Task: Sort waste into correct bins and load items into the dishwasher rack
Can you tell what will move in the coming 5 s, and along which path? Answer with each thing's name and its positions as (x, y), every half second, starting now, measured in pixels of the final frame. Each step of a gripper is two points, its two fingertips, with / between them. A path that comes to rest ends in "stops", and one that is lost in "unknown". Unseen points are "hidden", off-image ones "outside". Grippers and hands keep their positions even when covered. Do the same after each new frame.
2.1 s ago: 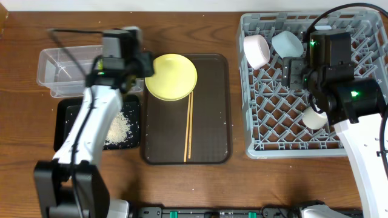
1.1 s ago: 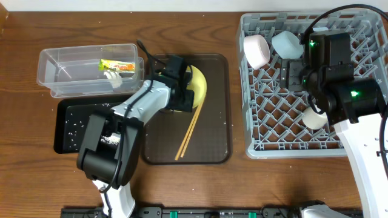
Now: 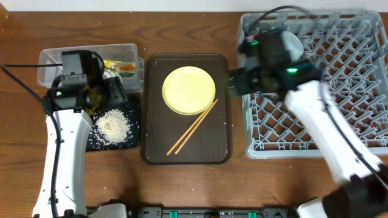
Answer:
yellow plate: (189, 90) (189, 90) (189, 90) (189, 90) (181, 88) (178, 87) stops
wooden chopstick: (190, 128) (190, 128) (190, 128) (190, 128) (191, 130) (191, 130) (191, 130) (191, 130) (191, 130) (195, 128) (217, 115)
wooden chopstick: (196, 127) (196, 127) (196, 127) (206, 129) (219, 115) hidden hidden hidden hidden hidden hidden
robot's right gripper: (223, 84)/(246, 79) (189, 126)/(209, 128) (187, 136)/(205, 137) (201, 139)/(206, 139) (217, 129)/(217, 129) (242, 95)/(242, 95) (255, 105)/(258, 105) (240, 91)/(254, 89) (191, 115)/(205, 112) (185, 137)/(196, 135) (206, 129)/(206, 129)

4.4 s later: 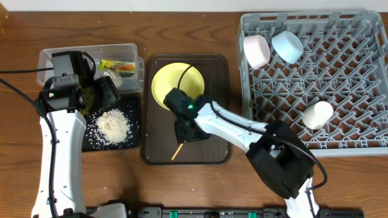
yellow plate: (178, 87) (175, 86) (173, 85) (171, 84) (171, 84) (171, 84) (171, 84) (176, 86) (190, 90) (234, 63) (282, 67)
wooden chopstick: (191, 130) (213, 118) (234, 105) (256, 93) (254, 100) (251, 103) stops
robot's right gripper: (182, 138)/(196, 136) (202, 132)/(202, 132) (229, 96)/(229, 96) (257, 97)/(257, 97) (251, 105)/(262, 103) (232, 69)/(247, 67) (191, 77)/(205, 73) (198, 87)/(204, 86) (215, 87)/(215, 87) (265, 48)/(265, 48) (321, 53)/(321, 53)

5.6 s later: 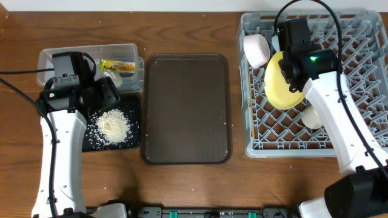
robot's left gripper: (96, 100)/(116, 91) (95, 100)/(117, 90) (106, 102)/(132, 95) (109, 122)/(136, 116) (102, 132)/(132, 128) stops
robot's right gripper: (307, 62)/(307, 62) (278, 64)/(293, 62) (292, 71)/(326, 77) (291, 86)/(325, 91) (291, 120)/(324, 125) (288, 138)/(321, 143) (289, 125)/(323, 125) (284, 122)/(320, 116) (279, 125)/(313, 122) stops

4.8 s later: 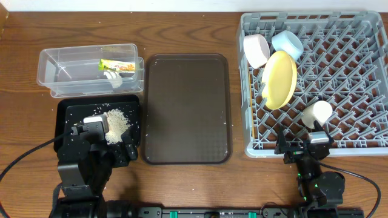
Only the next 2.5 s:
robot's left gripper: (102, 132)/(133, 129) (102, 133)/(133, 130) (113, 119)/(142, 120) (111, 124)/(140, 124) stops

